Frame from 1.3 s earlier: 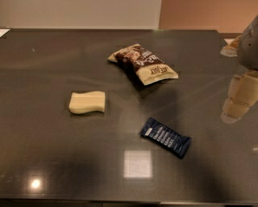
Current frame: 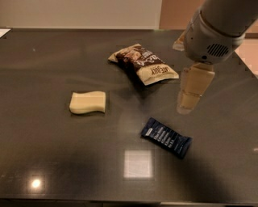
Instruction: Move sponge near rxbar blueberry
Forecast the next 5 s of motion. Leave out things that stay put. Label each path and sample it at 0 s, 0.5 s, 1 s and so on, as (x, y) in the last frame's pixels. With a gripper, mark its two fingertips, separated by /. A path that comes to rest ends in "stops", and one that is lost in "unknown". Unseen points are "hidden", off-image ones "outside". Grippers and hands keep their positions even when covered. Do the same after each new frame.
yellow sponge: (87, 103) (87, 103) (87, 103) (87, 103) (87, 103) (87, 103) (87, 103) (88, 101) (90, 100) (96, 97) (112, 93)
robot gripper: (183, 111)/(175, 47) (156, 109)/(150, 49) (133, 109)/(130, 53) (116, 111)/(116, 62) (103, 115)/(105, 71) (94, 118)/(97, 78) (93, 114)/(96, 86) (95, 109)/(97, 90) (99, 106)/(100, 90) (105, 103)/(106, 87) (121, 98)/(122, 83)

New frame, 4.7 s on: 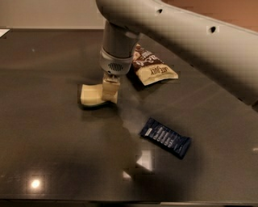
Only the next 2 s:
yellow sponge: (99, 95) (118, 91) (137, 94) (153, 101) (164, 110)
robot gripper: (108, 100)/(109, 85) (128, 98)/(128, 82) (148, 101)/(148, 84) (165, 108)/(164, 91) (176, 116)/(174, 99)

